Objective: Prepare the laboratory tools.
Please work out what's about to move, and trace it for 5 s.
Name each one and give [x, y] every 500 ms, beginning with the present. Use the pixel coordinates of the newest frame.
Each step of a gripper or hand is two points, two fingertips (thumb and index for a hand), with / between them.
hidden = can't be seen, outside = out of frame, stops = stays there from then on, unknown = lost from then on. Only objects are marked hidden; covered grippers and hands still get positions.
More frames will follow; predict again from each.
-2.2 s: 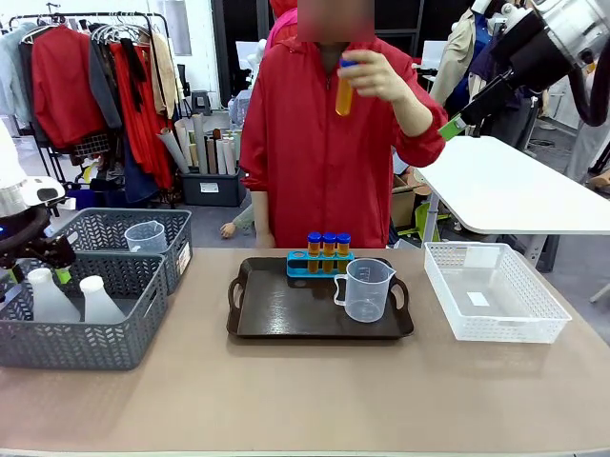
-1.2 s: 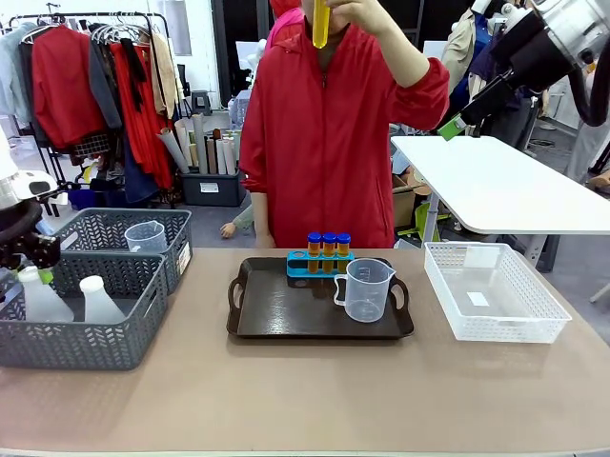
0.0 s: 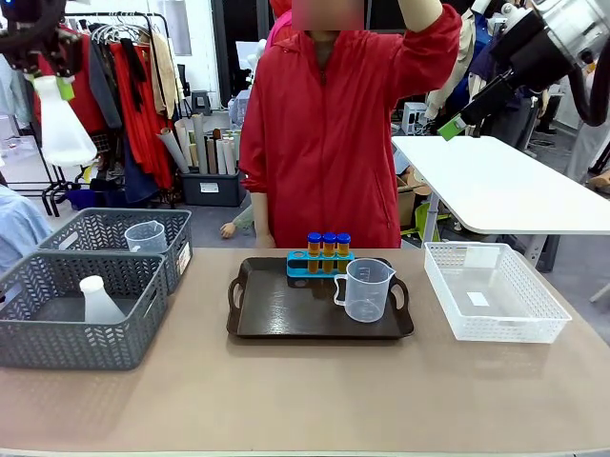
white conical flask: [65, 121] [60, 109] [67, 112] [133, 100] [197, 120] [199, 122] [200, 122] [211, 130] [238, 146] [265, 163] [282, 177]
blue-capped test tube of orange liquid: hidden hidden hidden [321, 2] [302, 82] [295, 181] [297, 218] [298, 242] [298, 247] [298, 252] [298, 253]
hand on the left: [273, 255]/[267, 268] [272, 255]/[266, 268] [272, 255]/[266, 268] [272, 255]/[266, 268] [272, 255]/[266, 268] [272, 255]/[266, 268] [270, 256]/[265, 269] [267, 257]/[262, 269] [261, 257]/[255, 269] [255, 257]/[249, 269] [257, 250]/[252, 263]
hand on the right: outside outside outside outside [307, 58]/[296, 48] [299, 165]/[290, 157] [299, 204]/[290, 199] [310, 231]/[302, 230] [336, 238]/[334, 243] [362, 246]/[365, 256] [370, 248]/[375, 260]
robot's left gripper: [68, 101]/[47, 98] [62, 86]/[41, 82] [71, 89]/[50, 85] [135, 78]/[117, 74] [199, 96]/[184, 94] [201, 99]/[186, 97] [201, 100]/[186, 98] [202, 101]/[187, 99] [238, 128]/[225, 124] [270, 144]/[258, 139] [291, 162]/[280, 156]

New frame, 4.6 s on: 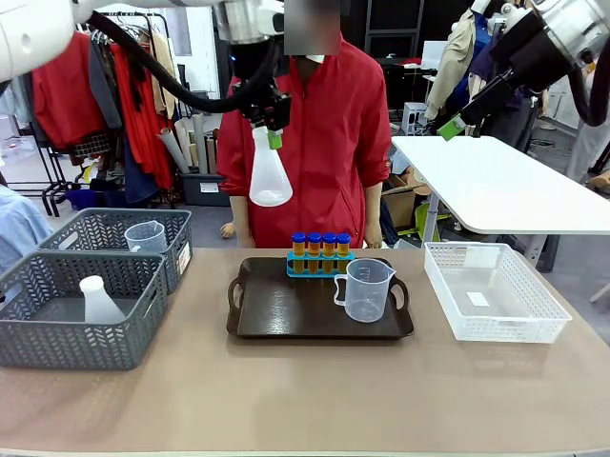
white conical flask: [271, 167] [285, 179] [287, 181] [294, 213] [296, 239] [294, 256] [289, 267] [283, 278] [282, 284] stops
robot's left gripper: [276, 148]/[264, 142] [291, 161]/[280, 155] [292, 164]/[282, 158] [302, 196]/[293, 189] [306, 227]/[298, 219] [298, 252]/[290, 243] [294, 264]/[285, 255] [291, 271]/[281, 262] [294, 272]/[280, 260] [298, 268]/[274, 250] [297, 264]/[272, 245]

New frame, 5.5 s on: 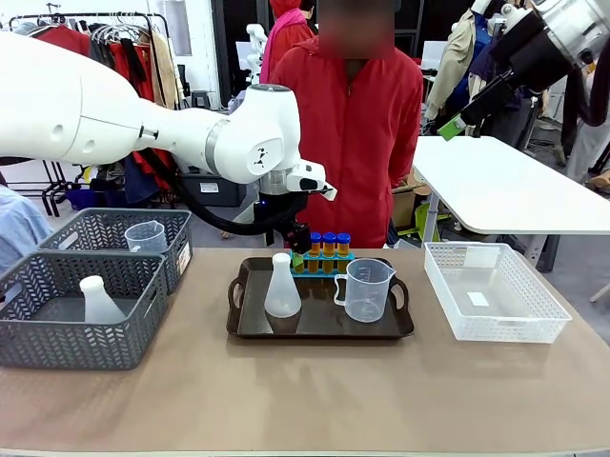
robot's left gripper: [298, 264]/[273, 246] [297, 252]/[272, 234] [282, 192]/[255, 183] [253, 139]/[228, 136] [232, 104]/[210, 101] [230, 104]/[209, 100] [226, 120]/[206, 113] [204, 117]/[187, 109] stops

